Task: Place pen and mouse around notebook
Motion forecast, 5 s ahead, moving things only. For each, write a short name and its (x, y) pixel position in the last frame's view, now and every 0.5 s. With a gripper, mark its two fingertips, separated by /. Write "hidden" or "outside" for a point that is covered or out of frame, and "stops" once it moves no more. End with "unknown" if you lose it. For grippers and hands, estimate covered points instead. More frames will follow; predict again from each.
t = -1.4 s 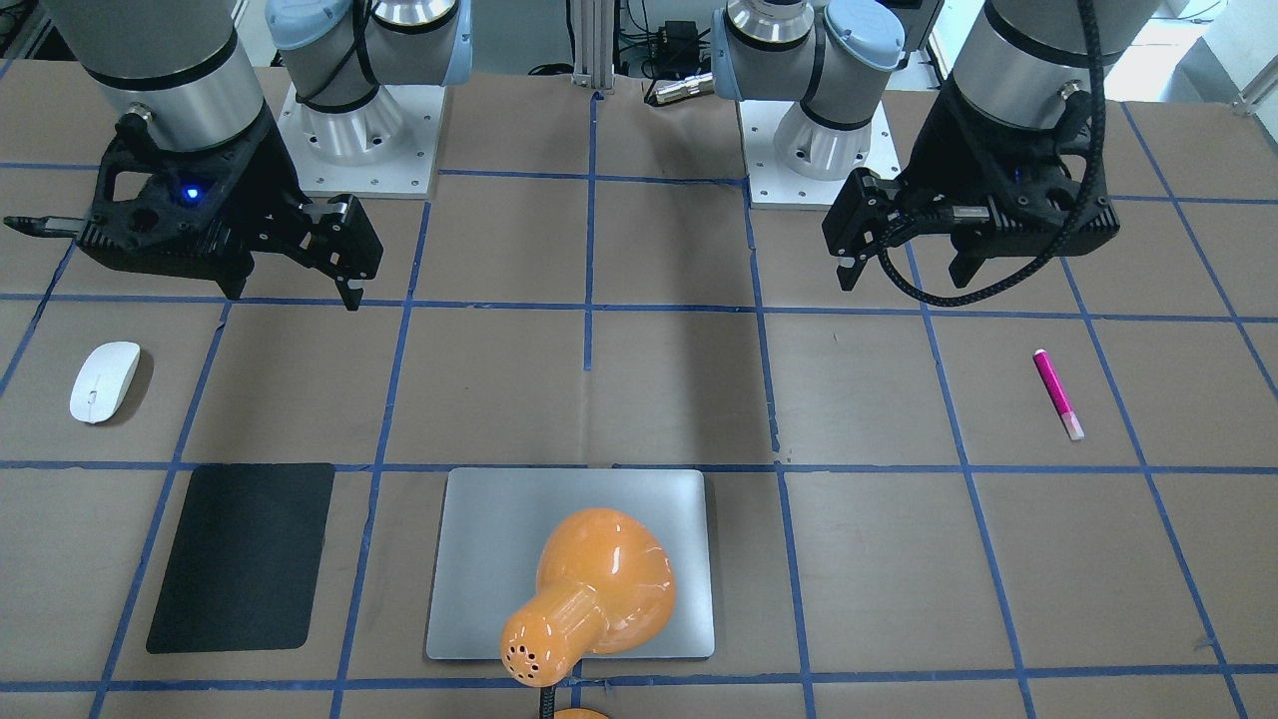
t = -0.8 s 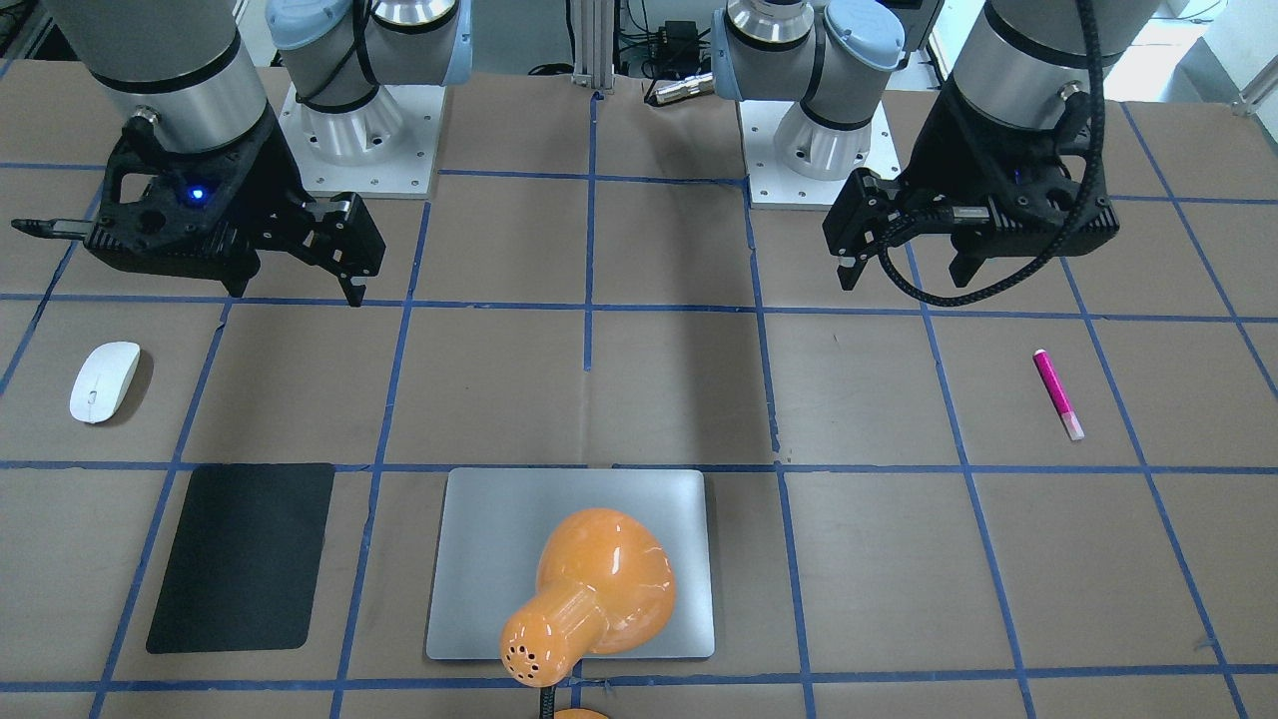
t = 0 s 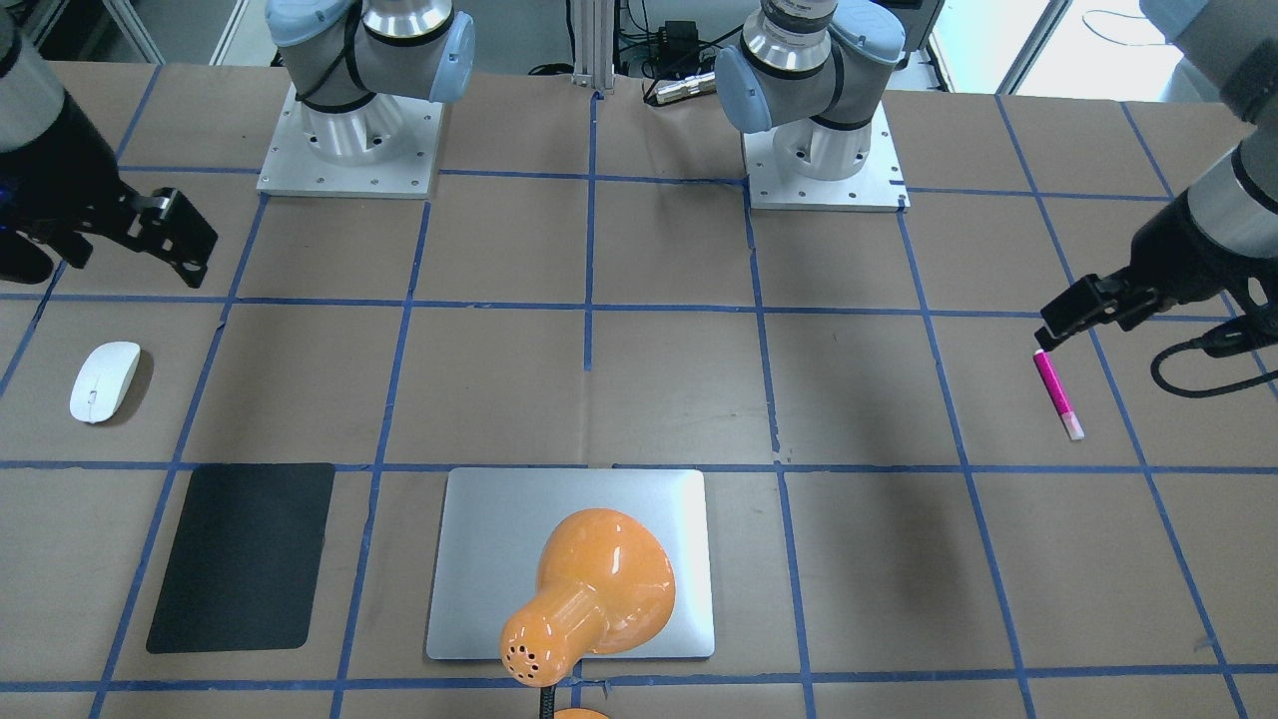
pink pen: (1056, 393) (1056, 393) (1056, 393) (1057, 393) (1057, 393) (1058, 393) (1036, 377) (935, 372) (812, 371) (690, 370) (631, 368)
white computer mouse: (104, 382) (104, 382) (104, 382) (104, 382) (104, 382) (104, 382) (104, 382) (133, 424) (171, 479) (209, 533) (227, 548)
robot's left gripper: (1110, 323)/(1037, 342) (1119, 375)/(1059, 395) (1116, 395)/(1058, 408) (1101, 401)/(1049, 411) (1072, 406)/(1056, 409) (1067, 404)/(1057, 406) (1054, 390)/(1045, 393) (978, 375)/(970, 380) (831, 367)/(824, 375) (702, 370)/(697, 379) (624, 366)/(620, 376)
robot's right gripper: (199, 278)/(93, 260) (84, 277)/outside (102, 329)/(16, 320) (117, 374)/(38, 371) (129, 383)/(57, 380) (145, 382)/(76, 378) (143, 384)/(83, 380) (130, 387)/(85, 383) (144, 438)/(92, 437) (239, 521)/(185, 525) (278, 549)/(226, 554)

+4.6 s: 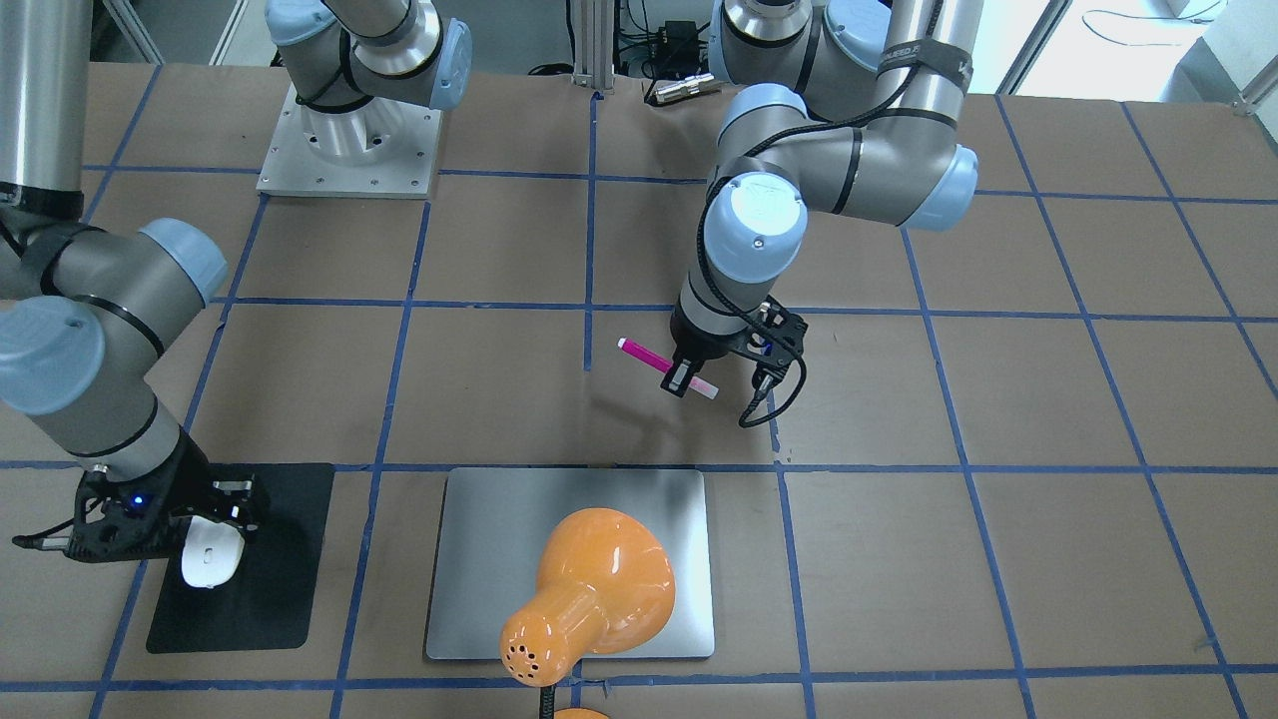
pink pen: (667, 369) (623, 367) (583, 366) stops
white computer mouse: (216, 543) (229, 550) (242, 555) stops
robot's left gripper: (683, 370)/(678, 380) (616, 365)/(613, 376) (601, 362)/(598, 374) (613, 354)/(603, 386) (697, 342)/(663, 397) (853, 302)/(799, 345) (925, 268)/(848, 291) (930, 260)/(840, 264) (950, 264)/(852, 258) (959, 263)/(858, 255) (967, 269)/(864, 262)
robot's right gripper: (253, 534)/(200, 538) (277, 549)/(225, 554) (278, 538)/(199, 542) (267, 440)/(177, 446) (330, 277)/(227, 281) (345, 223)/(239, 223) (347, 230)/(241, 229) (345, 235)/(239, 234) (345, 237)/(238, 237) (343, 239)/(235, 238) (335, 242)/(227, 241)

